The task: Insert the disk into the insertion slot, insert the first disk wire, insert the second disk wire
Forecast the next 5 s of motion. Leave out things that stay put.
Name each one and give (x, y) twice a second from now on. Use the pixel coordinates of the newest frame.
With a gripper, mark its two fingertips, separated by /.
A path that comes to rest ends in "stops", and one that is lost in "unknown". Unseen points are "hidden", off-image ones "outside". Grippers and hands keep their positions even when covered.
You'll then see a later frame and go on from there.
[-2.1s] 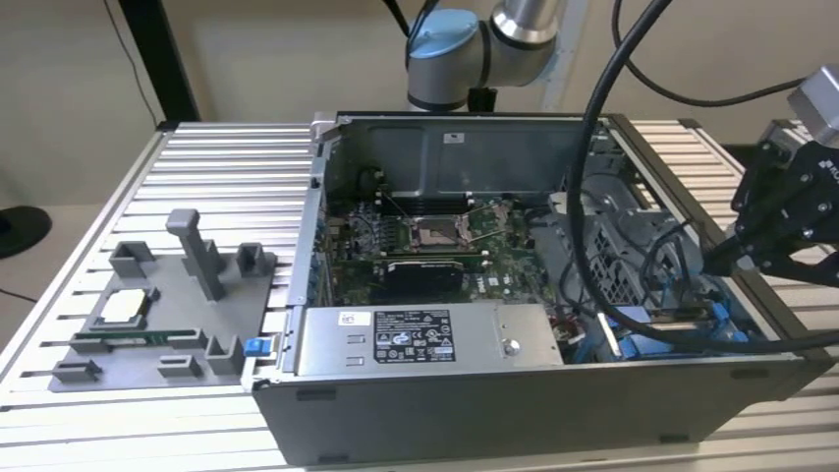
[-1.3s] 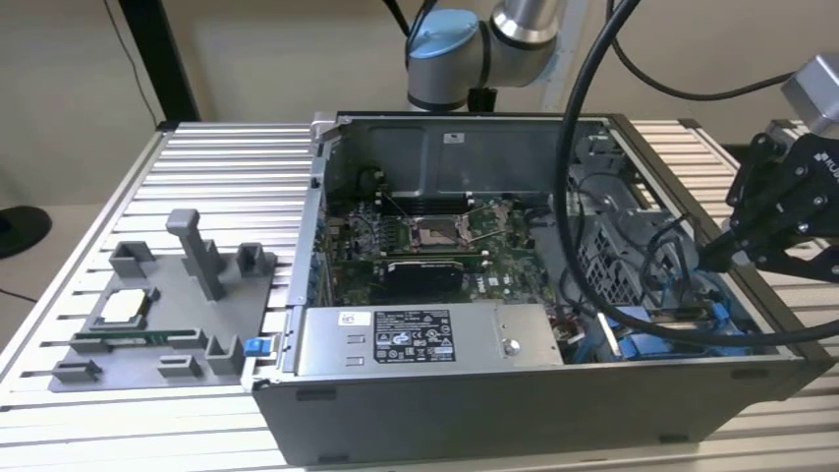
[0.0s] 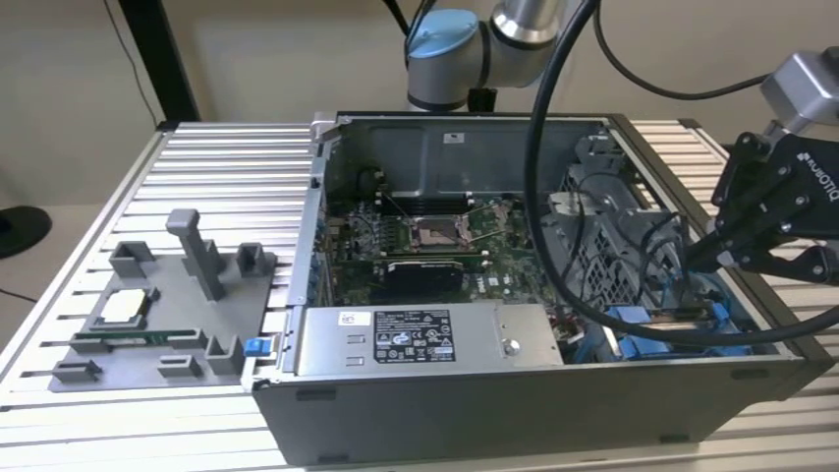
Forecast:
black disk wire: (662, 250) (662, 250) (662, 250) (662, 252) (662, 254) (661, 257) (659, 262) (658, 267) stops
gripper: (696, 261)/(696, 261) (695, 261)/(695, 261) (694, 261)/(694, 261) (694, 262)/(694, 262) (695, 266)/(695, 266) (692, 272)/(692, 272) (682, 279)/(682, 279) (677, 287)/(677, 287) (678, 295)/(678, 295) (683, 308)/(683, 308) (684, 309)/(684, 309)

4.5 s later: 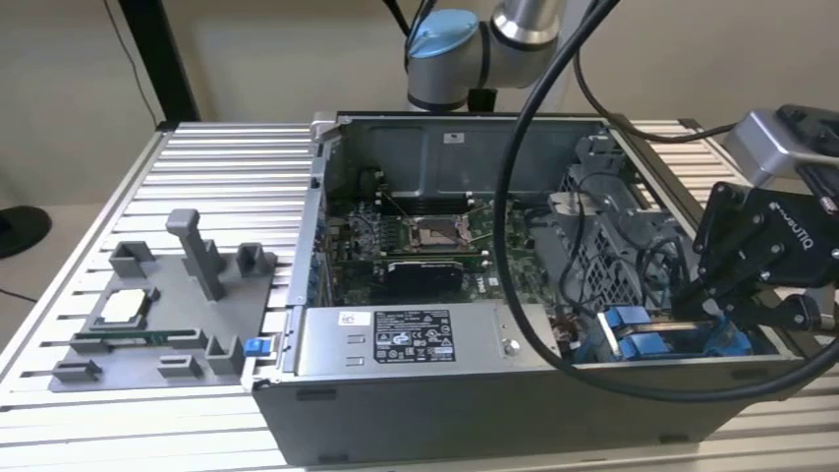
gripper: (683, 308)/(683, 308) (684, 309)/(684, 309) (683, 310)/(683, 310) (686, 320)/(686, 320) (689, 331)/(689, 331) (682, 334)/(682, 334) (679, 324)/(679, 324) (684, 315)/(684, 315) (691, 309)/(691, 309) (691, 302)/(691, 302) (682, 300)/(682, 300)

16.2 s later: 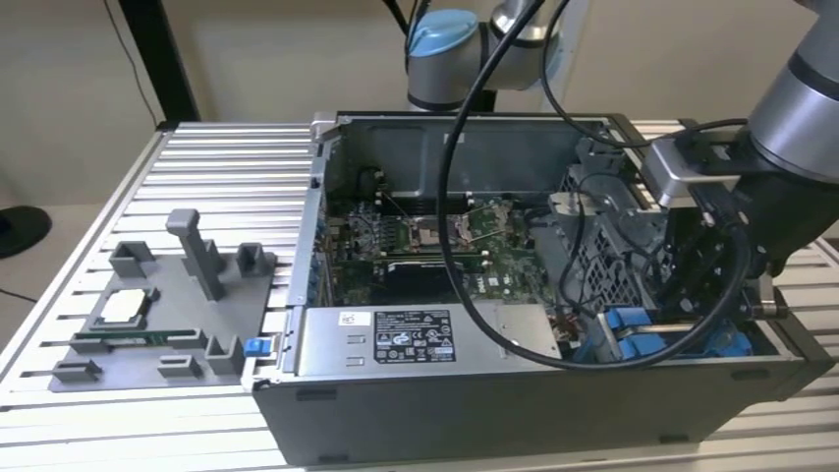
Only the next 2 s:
gripper: (658, 263)/(696, 344) (665, 252)/(705, 333) (675, 235)/(720, 317) (687, 217)/(735, 299) (688, 215)/(737, 298)

